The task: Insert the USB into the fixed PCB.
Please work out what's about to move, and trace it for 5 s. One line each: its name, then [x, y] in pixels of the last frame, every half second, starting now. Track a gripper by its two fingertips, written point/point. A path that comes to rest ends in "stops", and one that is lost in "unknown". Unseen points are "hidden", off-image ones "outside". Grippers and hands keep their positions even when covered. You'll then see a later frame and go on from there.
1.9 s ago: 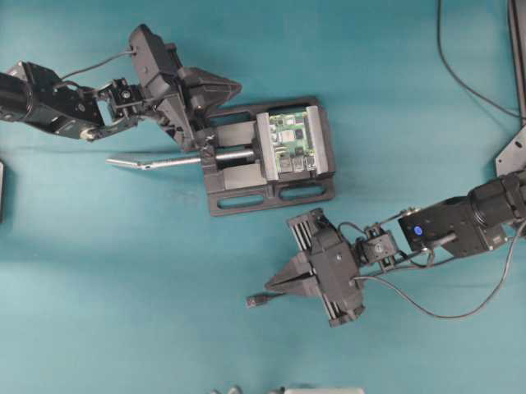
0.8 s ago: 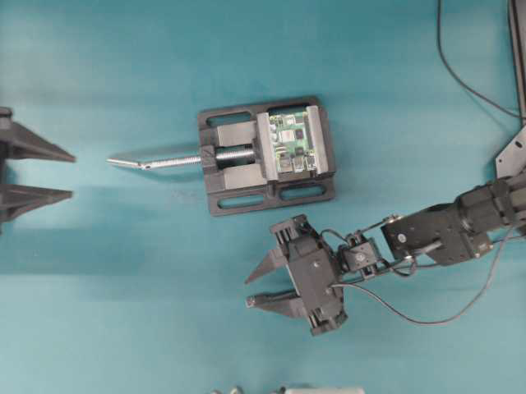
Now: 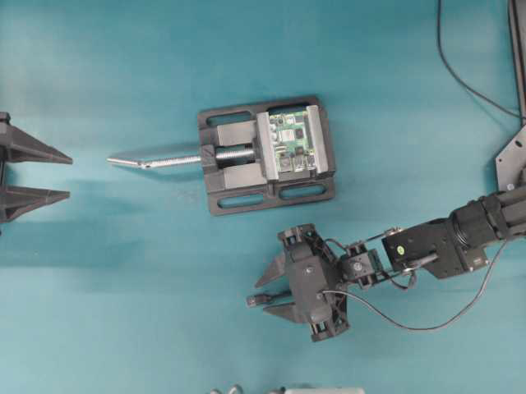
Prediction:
black USB cable plug: [257, 300] [257, 300] [257, 300] [257, 300] [256, 300] [258, 297] [272, 276] [287, 248] [307, 230] [316, 222] [316, 218]
robot's right gripper: [265, 319]/[254, 287] [273, 325]/[264, 293] [273, 323]/[265, 295] [273, 322]/[266, 295] [279, 313]/[275, 299] [273, 313]/[270, 299] [277, 285]/[280, 271] [290, 253]/[299, 242] [310, 240]/[322, 233] [324, 229]/[337, 224] [318, 231]/[332, 227]

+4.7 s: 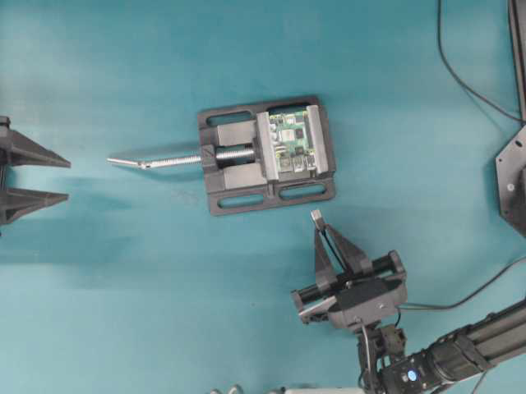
black USB cable plug: [318, 220] [315, 216] [313, 212] [314, 203] [315, 193] [316, 186] [315, 182] [315, 179] stops
robot's right gripper: [321, 232]/[335, 227] [318, 230]/[331, 225] [313, 221]/[327, 217] [312, 208]/[326, 205] [317, 200]/[331, 197] [317, 196]/[331, 193] [315, 193]/[330, 190] [315, 189]/[330, 186] [313, 185]/[328, 183] stops

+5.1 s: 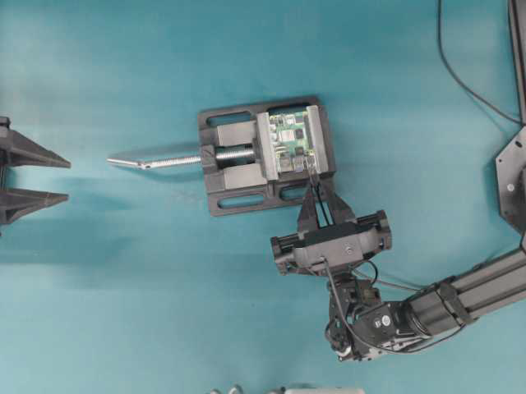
black USB cable plug: [313, 175] [313, 174] [313, 174] [312, 173] [312, 172] [311, 171] [311, 168] stops
robot's right gripper: [311, 184]/[325, 181] [310, 183]/[324, 180] [309, 182]/[324, 179] [307, 178]/[322, 175] [307, 176]/[321, 173] [305, 174]/[319, 170] [305, 165]/[320, 162] [304, 158]/[319, 155] [311, 165]/[326, 163] [311, 169]/[326, 167] [307, 180]/[329, 175]

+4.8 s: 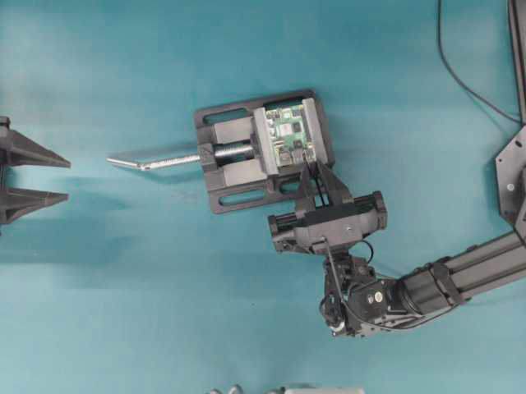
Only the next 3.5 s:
robot's right gripper: [310, 172]/[324, 169] [309, 199]/[332, 193] [309, 202]/[331, 193] [329, 200]/[353, 187] [329, 200]/[355, 175] [358, 155]/[373, 123] [422, 170]/[424, 134] [441, 192]/[437, 156]

